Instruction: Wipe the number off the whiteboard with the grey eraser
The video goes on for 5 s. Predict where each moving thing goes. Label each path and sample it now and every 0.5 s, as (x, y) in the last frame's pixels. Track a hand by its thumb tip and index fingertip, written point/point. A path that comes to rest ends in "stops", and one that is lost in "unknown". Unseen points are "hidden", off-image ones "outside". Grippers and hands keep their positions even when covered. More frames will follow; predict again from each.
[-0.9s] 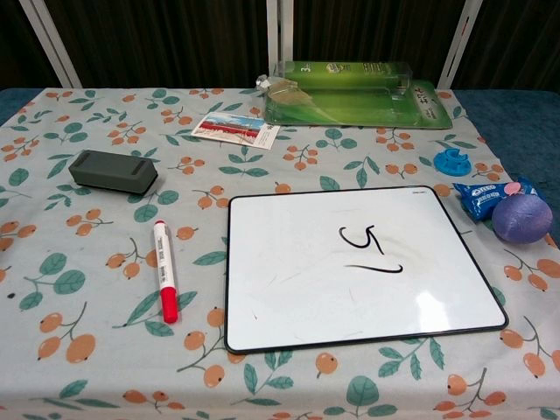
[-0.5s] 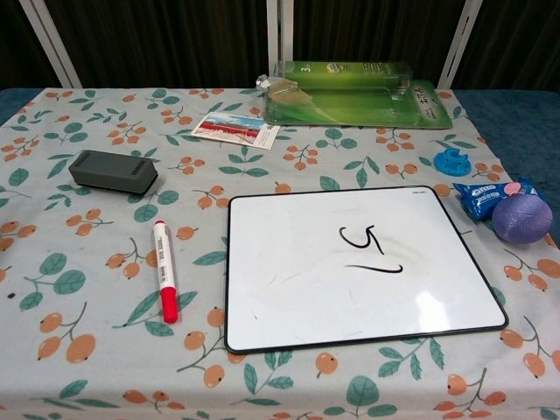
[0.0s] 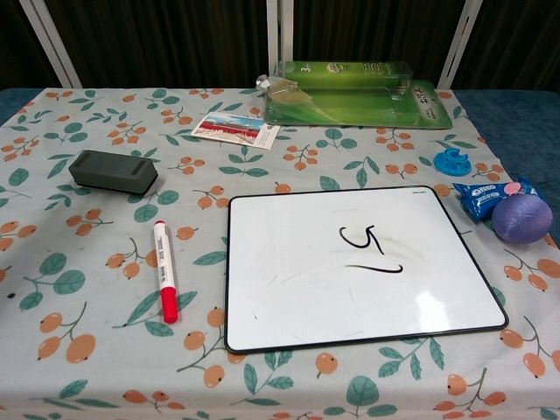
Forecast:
grey eraser: (113, 171) (113, 171) (113, 171) (113, 171) (119, 166) (161, 176) (228, 213) (287, 252) (314, 265) (335, 272) (351, 269)
left robot hand: outside (68, 183)/(128, 102) (93, 190)/(141, 130) (107, 187)/(140, 151) (116, 177)/(139, 151) (151, 191)/(182, 158) (217, 231)/(254, 192) (283, 271)/(314, 231) (313, 282)/(340, 243) (333, 290)/(360, 252) (348, 287)/(374, 250)

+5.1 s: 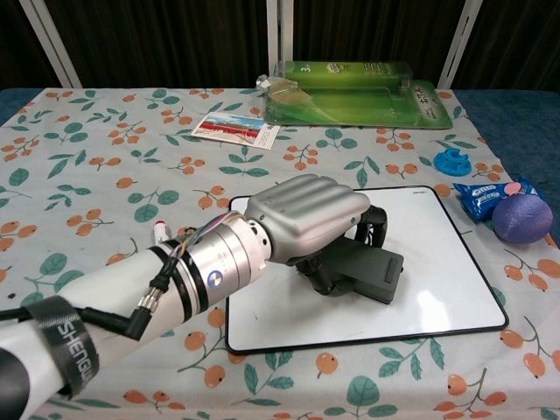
grey eraser: (353, 268) (358, 253) (352, 229) (350, 215) (369, 237) (388, 265) (362, 241) (283, 156) (148, 107) (85, 159) (96, 180)
left robot hand: (351, 286)/(376, 249) (357, 269)/(382, 235) (353, 246)/(376, 212) (352, 231)/(372, 198) (372, 254)/(393, 219) (388, 284)/(411, 246) (363, 258)/(384, 222) (288, 173)/(302, 139) (154, 123)/(163, 85) (87, 175)/(103, 140) (100, 202)/(118, 148)

